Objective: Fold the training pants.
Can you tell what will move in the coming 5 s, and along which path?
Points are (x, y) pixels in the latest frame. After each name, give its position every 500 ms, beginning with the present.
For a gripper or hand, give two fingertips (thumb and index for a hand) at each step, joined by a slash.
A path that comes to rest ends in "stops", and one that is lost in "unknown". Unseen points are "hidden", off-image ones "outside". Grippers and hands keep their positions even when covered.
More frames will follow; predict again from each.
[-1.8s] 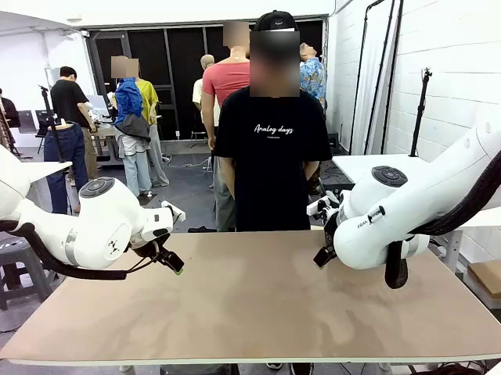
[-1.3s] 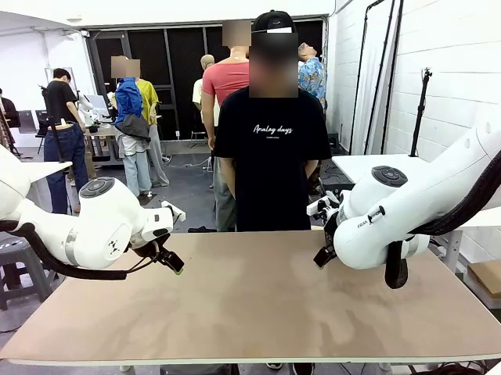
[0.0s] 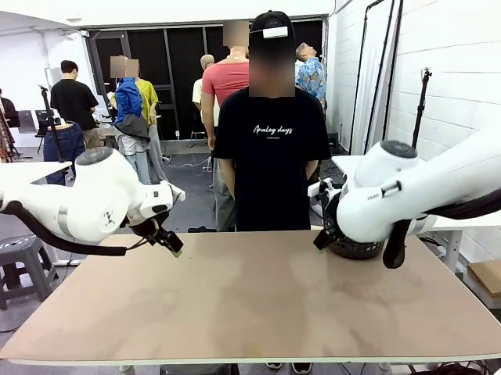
gray training pants: hidden (358, 217) (358, 217) (358, 217) (358, 217) (358, 217) (357, 216) (357, 214) (336, 155) (285, 117) (240, 159)
hand on the left: outside (236, 241)/(233, 251) (253, 240)/(248, 250) (268, 236)/(262, 246) (293, 211)/(289, 222) (357, 208)/(364, 211) (368, 214)/(378, 215) (367, 216)/(377, 217) (327, 122)/(336, 122) (270, 70)/(279, 63) (236, 120)/(240, 113)
hand on the right: outside (317, 234)/(321, 243) outside outside outside outside outside outside outside outside (287, 142)/(283, 154)
robot's left gripper: (178, 254)/(156, 242) (177, 237)/(153, 225) (177, 223)/(153, 210) (177, 218)/(152, 205) stops
robot's right gripper: (340, 238)/(318, 251) (348, 212)/(325, 225) (350, 204)/(327, 218) stops

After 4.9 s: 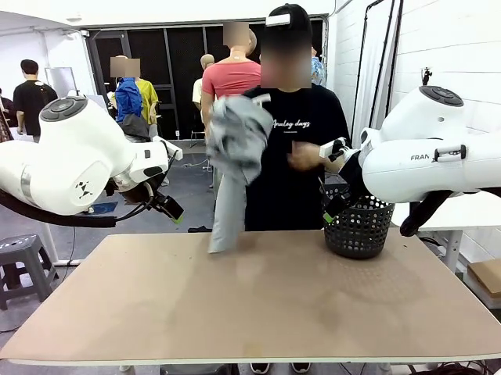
gray training pants: (237, 156) (251, 170) (254, 178) (255, 189) (254, 201) (253, 212) (252, 220) (266, 227) (267, 239) (267, 270) (263, 273)
hand on the left: (233, 113)/(240, 107) (245, 146)/(244, 138) (243, 157)/(246, 159) (242, 159)/(247, 164) (245, 151)/(252, 155) (246, 154)/(252, 158) (244, 172)/(244, 180) (250, 189)/(248, 198) (248, 196)/(245, 205) (242, 199)/(239, 207) (233, 194)/(232, 203)
hand on the right: (293, 144)/(287, 157) (265, 134)/(264, 140) (260, 138)/(254, 149) (254, 136)/(251, 154) (254, 140)/(252, 151) (262, 154)/(260, 162) (282, 186)/(279, 196) (298, 201)/(300, 209) (298, 212)/(295, 223) (296, 211)/(294, 219) (296, 204)/(297, 210)

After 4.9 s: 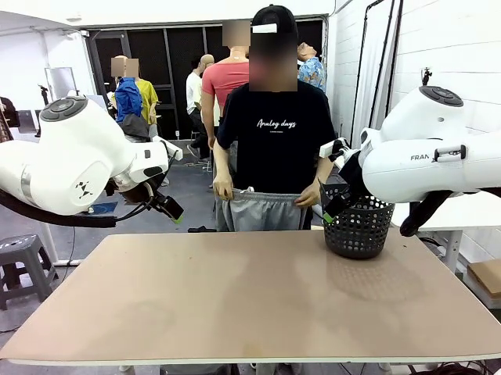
gray training pants: (263, 270) (265, 285) (247, 175) (254, 172) (256, 176) (261, 174) (264, 181) (263, 171) (260, 166) stops
hand on the left: (233, 190)/(232, 199) (234, 213)/(233, 220) (205, 94)/(204, 107) (195, 77)/(191, 90) (190, 74)/(197, 68) (217, 73)/(233, 67) (240, 85)/(248, 86) (237, 72)/(242, 72) (235, 70)/(240, 71) (240, 76)/(246, 79) (242, 78)/(250, 81)
hand on the right: (296, 200)/(297, 205) (297, 220)/(298, 227) (292, 94)/(294, 105) (310, 83)/(311, 92) (301, 57)/(293, 77) (283, 70)/(278, 87) (270, 86)/(262, 96) (273, 77)/(265, 85) (276, 74)/(267, 82) (284, 114)/(275, 125) (285, 160)/(277, 172)

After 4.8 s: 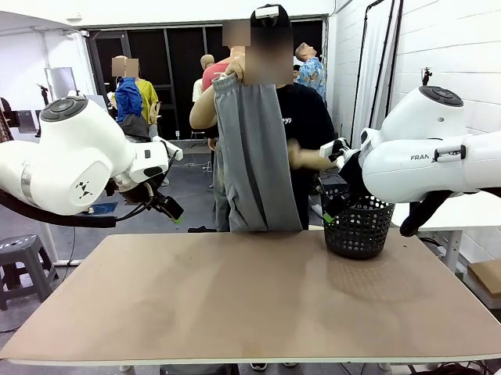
gray training pants: (258, 168) (256, 168) (255, 168) (251, 165) (253, 166) (256, 168) (262, 173) (262, 181) (257, 181) (252, 178) (246, 174)
hand on the left: (242, 77)/(250, 80) (242, 78)/(250, 82) (242, 79)/(250, 83) (242, 76)/(248, 80) (248, 77)/(254, 81) (255, 79)/(260, 84) (251, 95)/(257, 101) (249, 113)/(254, 121) (250, 115)/(255, 124) (250, 108)/(255, 119) (250, 102)/(255, 114)
hand on the right: (290, 142)/(281, 155) (277, 186)/(270, 197) (272, 188)/(264, 199) (284, 199)/(277, 212) (280, 160)/(274, 170) (272, 108)/(266, 112) (276, 96)/(269, 100) (272, 108)/(264, 113) (278, 136)/(273, 142) (298, 175)/(297, 185) (317, 215)/(320, 227)

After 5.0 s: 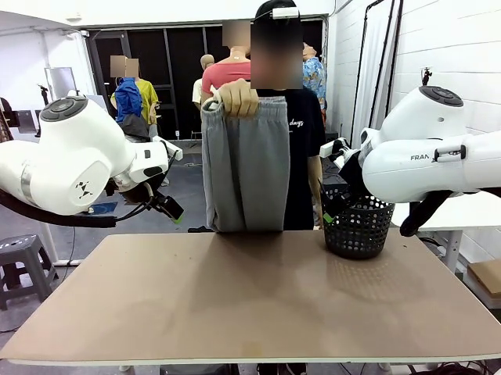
gray training pants: (246, 174) (252, 186) (255, 193) (256, 195) (256, 197) (257, 198) (258, 199) stops
hand on the left: (250, 102)/(255, 114) (256, 121)/(257, 135) (260, 133)/(259, 149) (262, 139)/(261, 154) (263, 140)/(261, 156) (266, 141)/(265, 157) (267, 144)/(266, 160) (269, 145)/(268, 162) (271, 145)/(271, 162) stops
robot's left gripper: (178, 219)/(153, 206) (178, 219)/(153, 206) (178, 219)/(153, 206) (178, 219)/(153, 206) (176, 222)/(156, 204) (164, 228)/(155, 204) (166, 232)/(159, 206) (169, 233)/(165, 206) (190, 232)/(187, 205) (201, 233)/(198, 208) (200, 232)/(197, 207)
robot's right gripper: (349, 205)/(327, 218) (349, 205)/(327, 218) (349, 205)/(327, 218) (349, 205)/(327, 218) (350, 204)/(333, 222) (348, 201)/(345, 226) (347, 204)/(347, 229) (341, 204)/(344, 230) (327, 205)/(330, 231) (315, 200)/(318, 224) (315, 199)/(318, 224)

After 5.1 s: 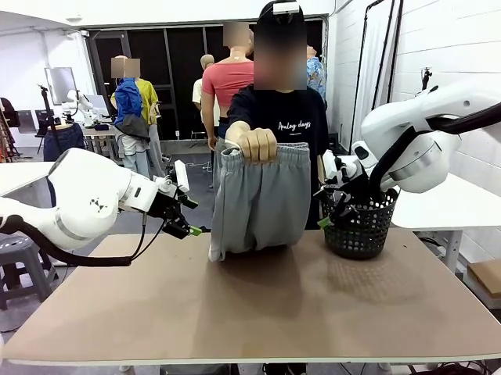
robot's left gripper: (200, 232)/(197, 207) (204, 244)/(203, 219) (217, 239)/(217, 214) (228, 226)/(223, 201) (234, 231)/(231, 206) (238, 221)/(232, 197) (244, 209)/(237, 188) (246, 199)/(239, 179) (248, 197)/(240, 178) (259, 196)/(255, 185) (257, 191)/(257, 188)
robot's right gripper: (315, 199)/(319, 224) (312, 203)/(316, 227) (309, 203)/(312, 226) (302, 200)/(307, 223) (296, 204)/(302, 227) (290, 196)/(297, 219) (287, 185)/(294, 208) (285, 181)/(294, 204) (285, 177)/(293, 200) (282, 183)/(286, 195) (282, 189)/(283, 190)

